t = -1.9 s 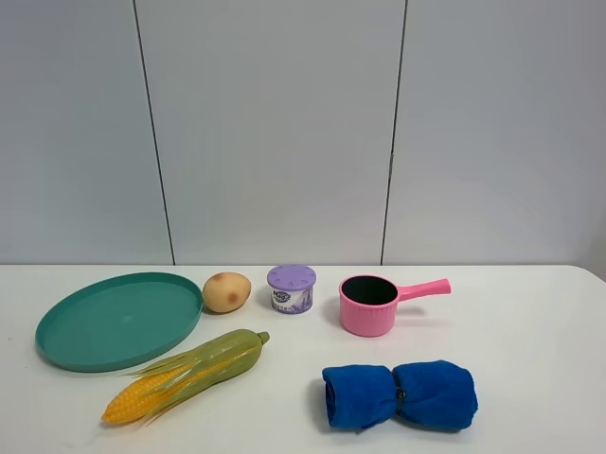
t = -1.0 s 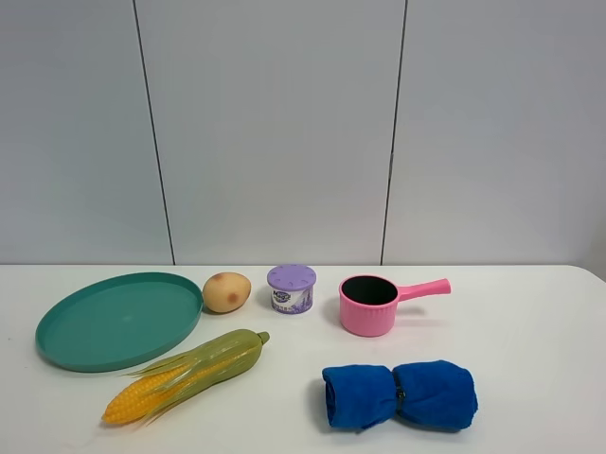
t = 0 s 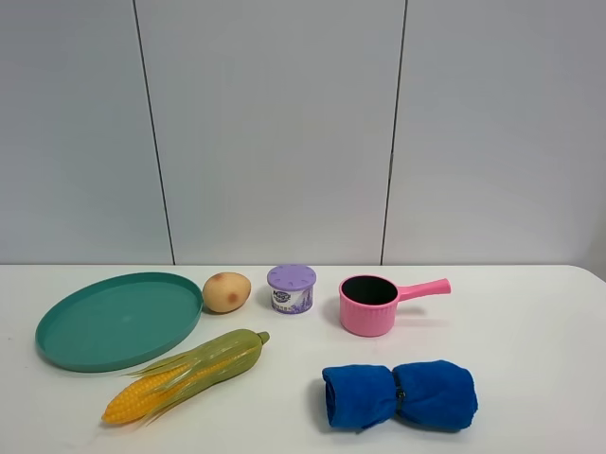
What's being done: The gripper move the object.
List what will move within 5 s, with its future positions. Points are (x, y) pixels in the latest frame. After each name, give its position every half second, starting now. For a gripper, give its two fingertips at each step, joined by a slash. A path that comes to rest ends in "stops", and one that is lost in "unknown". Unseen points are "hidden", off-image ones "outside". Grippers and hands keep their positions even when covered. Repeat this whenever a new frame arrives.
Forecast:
black robot gripper: outside outside (528, 188)/(568, 168) (434, 252)/(475, 228) (399, 298)/(435, 276) (379, 340)/(408, 321) (361, 365)/(386, 347) (376, 383)/(397, 371) (377, 395)/(398, 386) (379, 419)/(398, 394) (379, 440)/(399, 399)

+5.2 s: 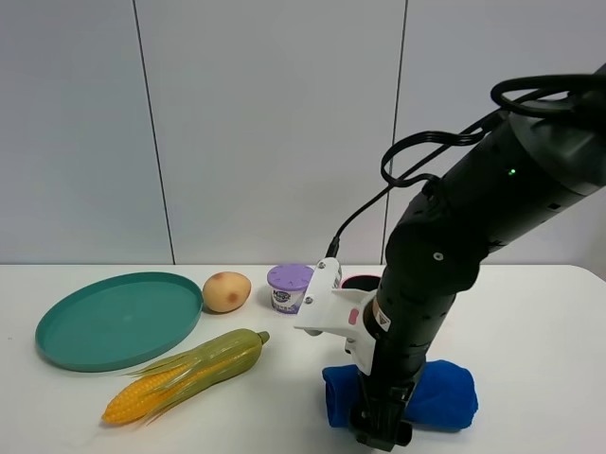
rolled blue towel: (400, 395) (398, 382) (381, 332) (347, 222) (306, 178) (215, 184) (146, 239) (127, 267) (117, 291) (111, 304) (111, 304)
black robot gripper: (376, 443)/(398, 401) (371, 412)/(387, 386) (342, 339)/(369, 323) (312, 193)/(347, 193) (271, 152)/(305, 151) (185, 167)/(216, 164) (123, 231)/(152, 227) (105, 251)/(143, 243) (95, 262)/(143, 250) (87, 234)/(150, 218) (79, 155)/(165, 138)

